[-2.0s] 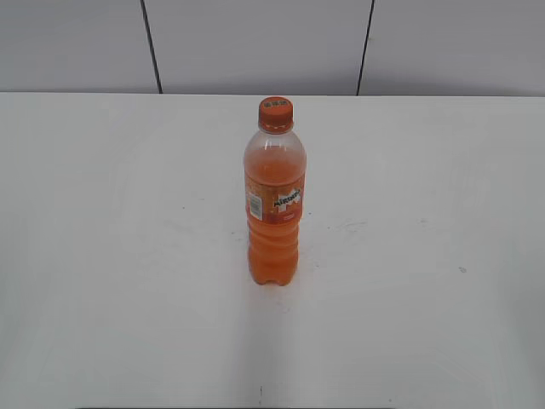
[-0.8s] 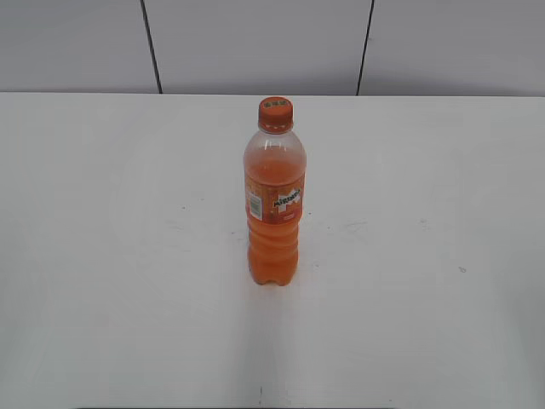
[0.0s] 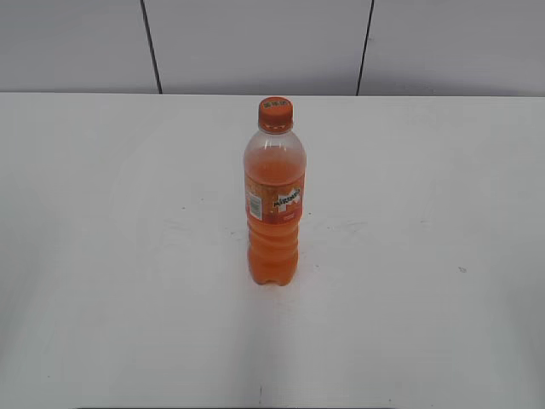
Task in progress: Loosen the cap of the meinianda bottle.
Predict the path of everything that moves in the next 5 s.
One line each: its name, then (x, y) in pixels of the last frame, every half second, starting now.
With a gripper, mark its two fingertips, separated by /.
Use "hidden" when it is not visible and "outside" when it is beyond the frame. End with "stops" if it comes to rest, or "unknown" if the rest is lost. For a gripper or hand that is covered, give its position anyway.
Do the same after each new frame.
robot's left gripper: outside outside outside/(21, 90) (142, 147)/(157, 173) (216, 189)/(220, 221) (266, 203)/(267, 237) (295, 220)/(297, 256) (294, 222)/(296, 249) (292, 221)/(294, 247) (292, 221)/(294, 248) (281, 211)/(284, 245)

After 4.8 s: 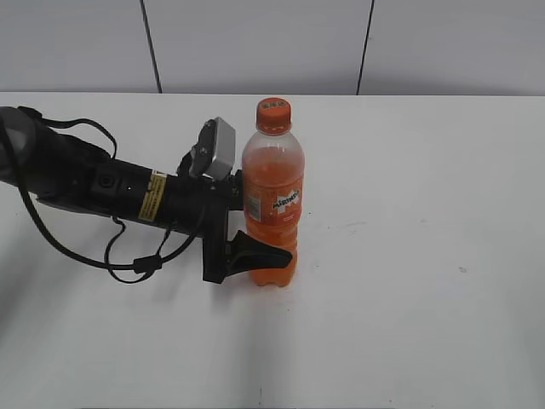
robot's right gripper: outside outside outside outside outside (445, 135)/(480, 120) (300, 98)/(334, 80) (261, 130)/(295, 112) (261, 130)/(296, 114) (261, 119)/(297, 103) (262, 123)/(292, 109)

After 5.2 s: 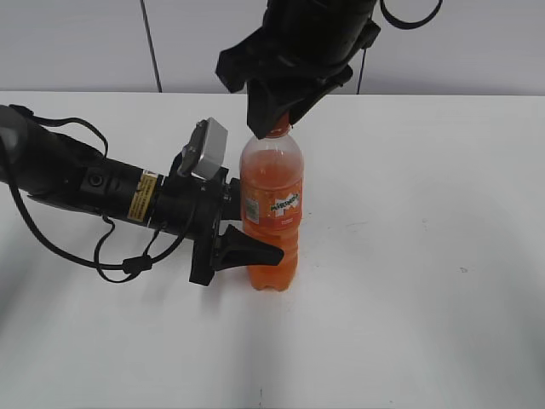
robot's right gripper: (262, 128)/(286, 118) (263, 130)/(284, 118) (272, 138)/(271, 115) (275, 143)/(264, 118) (268, 145)/(250, 101) (254, 111)/(284, 77) (261, 107)/(301, 91) (262, 113)/(295, 99) (255, 130)/(287, 117) (259, 128)/(282, 119) (264, 132)/(277, 115)

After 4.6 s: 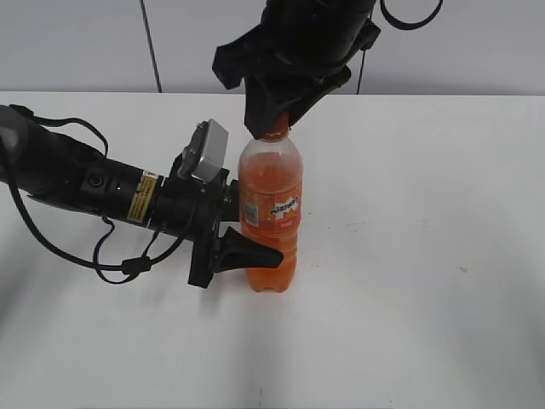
robot's right gripper: (259, 128)/(282, 119) (267, 133)/(275, 113) (281, 134)/(268, 110) (279, 138)/(260, 100) (269, 110)/(279, 65) (257, 92)/(307, 78) (253, 108)/(294, 96) (255, 108)/(294, 96) (257, 116)/(290, 105) (261, 121)/(285, 113) (268, 127)/(279, 108)

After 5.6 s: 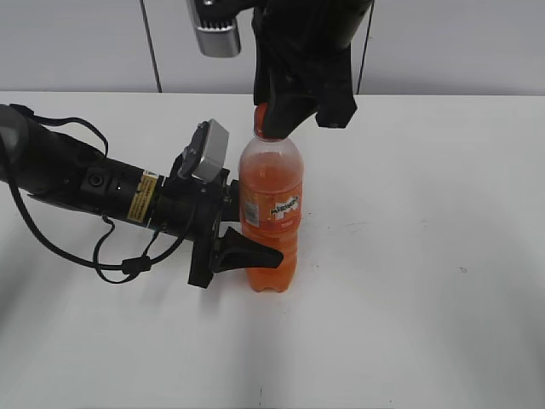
robot's right gripper: (283, 127)/(274, 103) (283, 126)/(273, 99) (277, 130)/(263, 84) (257, 92)/(289, 60) (261, 92)/(310, 77) (254, 109)/(297, 97) (252, 118)/(292, 106) (260, 117)/(285, 110) (265, 121)/(278, 104) (278, 121)/(266, 99) (276, 122)/(264, 100)

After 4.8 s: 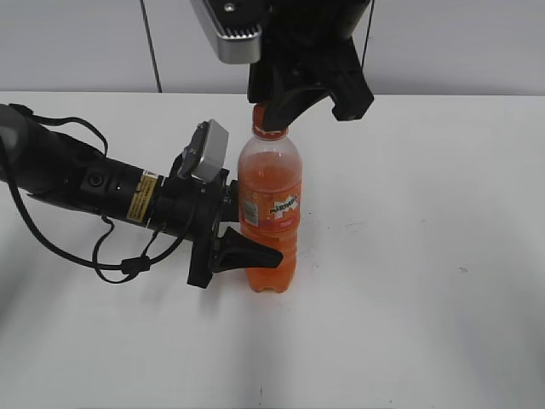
robot's right gripper: (277, 122)/(264, 100) (269, 125)/(249, 86) (254, 92)/(288, 69) (254, 108)/(292, 95) (252, 123)/(287, 111) (259, 123)/(281, 111) (275, 132)/(263, 108) (274, 133)/(257, 110) (275, 134)/(258, 111) (272, 133)/(248, 89) (252, 89)/(292, 70)

